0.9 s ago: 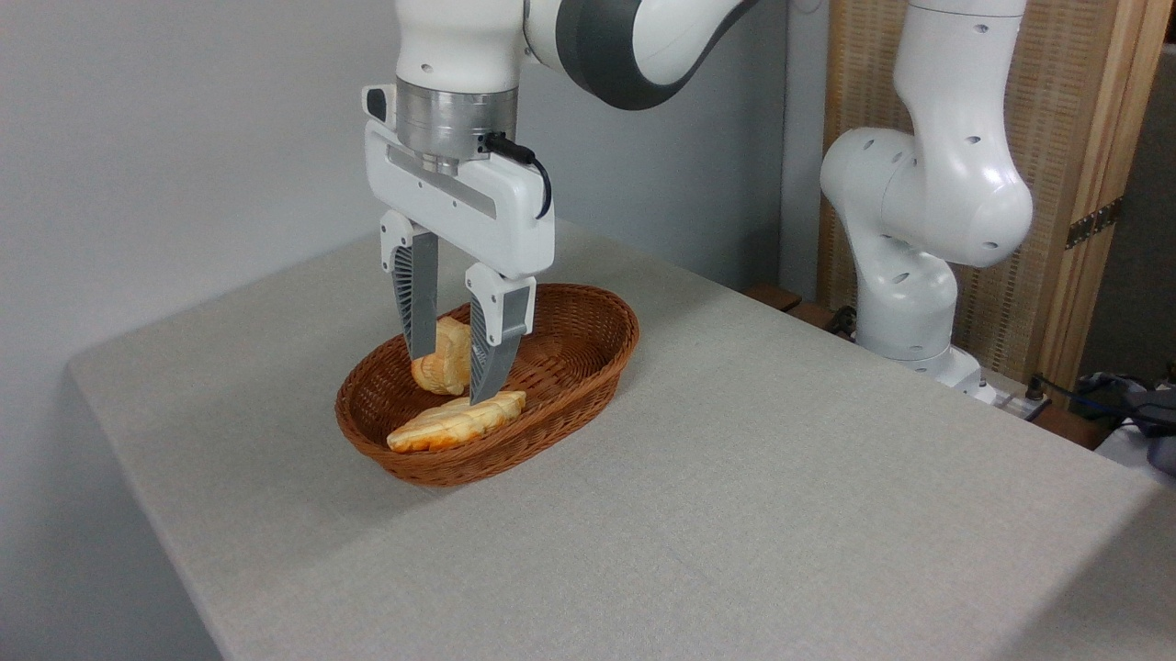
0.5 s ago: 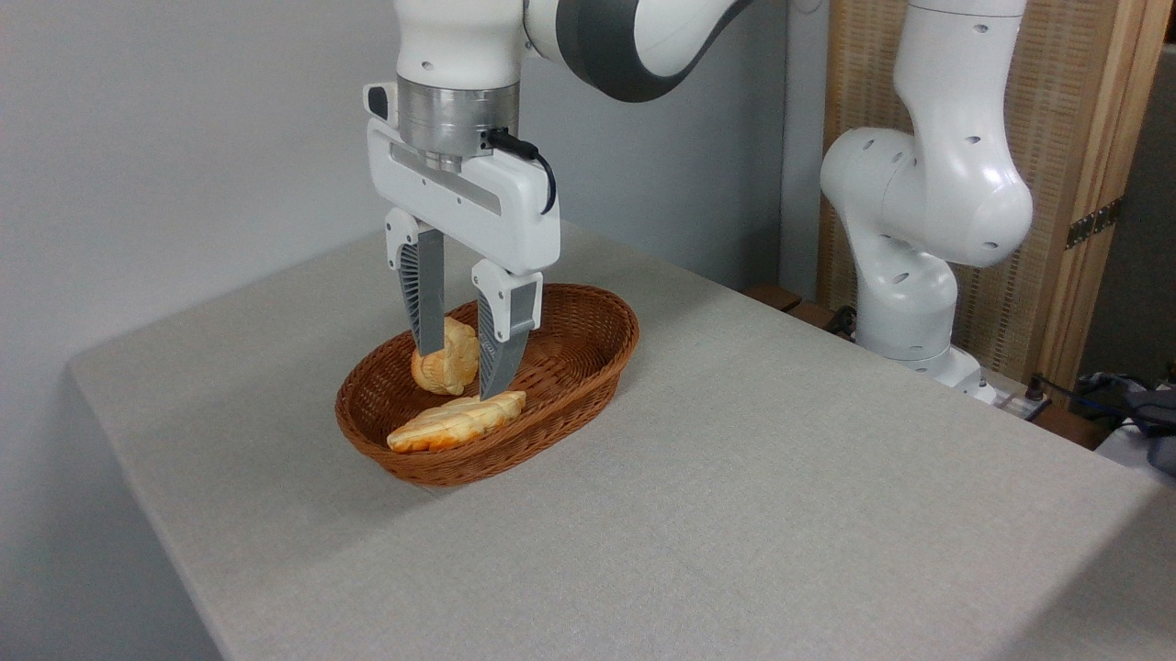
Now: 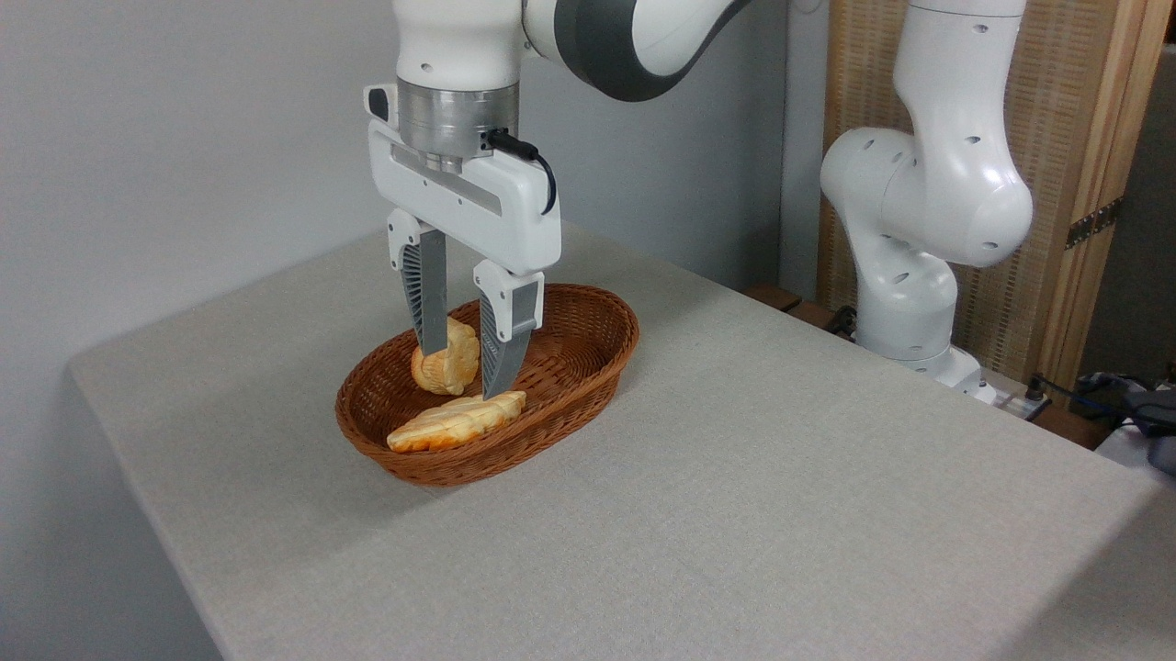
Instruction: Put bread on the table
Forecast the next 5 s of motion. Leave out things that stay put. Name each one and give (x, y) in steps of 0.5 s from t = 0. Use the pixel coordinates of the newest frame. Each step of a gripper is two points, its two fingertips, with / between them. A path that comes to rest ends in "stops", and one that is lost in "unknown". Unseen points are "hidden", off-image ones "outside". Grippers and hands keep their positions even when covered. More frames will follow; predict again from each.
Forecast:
robot gripper: (432, 353)/(491, 398) (435, 351)/(493, 396) (438, 349)/(495, 394) (428, 329)/(482, 375) (408, 297)/(459, 344) (398, 302)/(461, 339) (404, 331)/(472, 357) (411, 343)/(472, 365) (418, 349)/(470, 369) stops

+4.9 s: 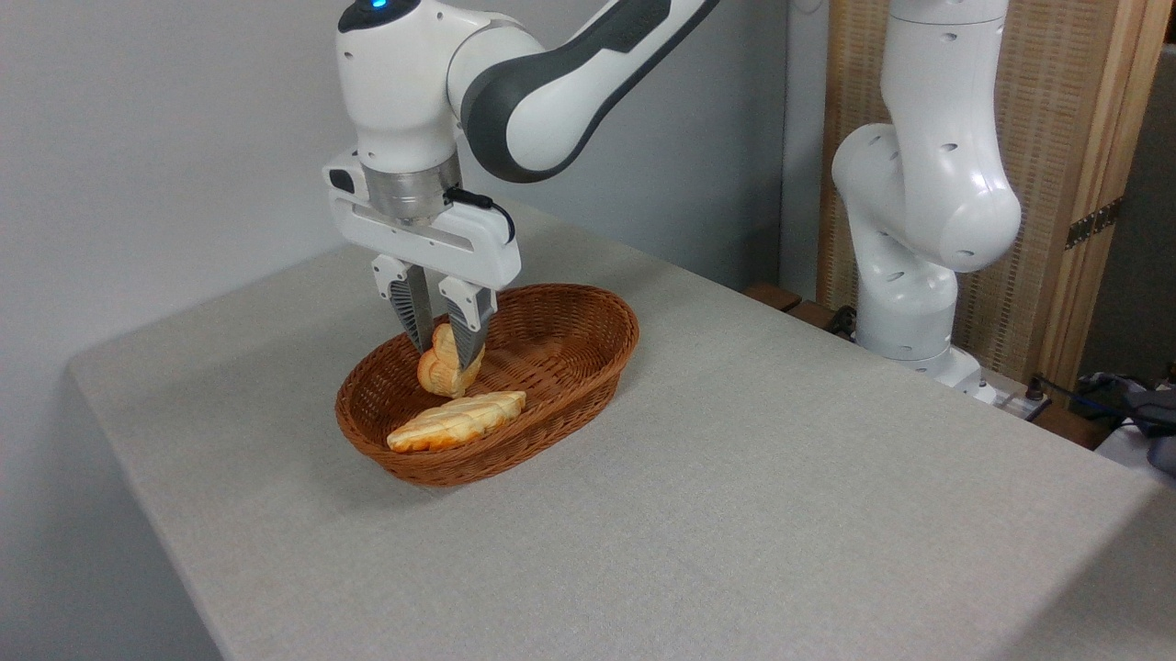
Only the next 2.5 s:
round golden bread roll: (450, 360) (447, 351) (467, 383) (488, 414) (518, 463) (555, 523)
robot gripper: (424, 351)/(465, 369) (423, 336)/(454, 358) (442, 365)/(476, 391) (461, 394)/(499, 424) (491, 440)/(535, 477) (529, 498)/(579, 542)

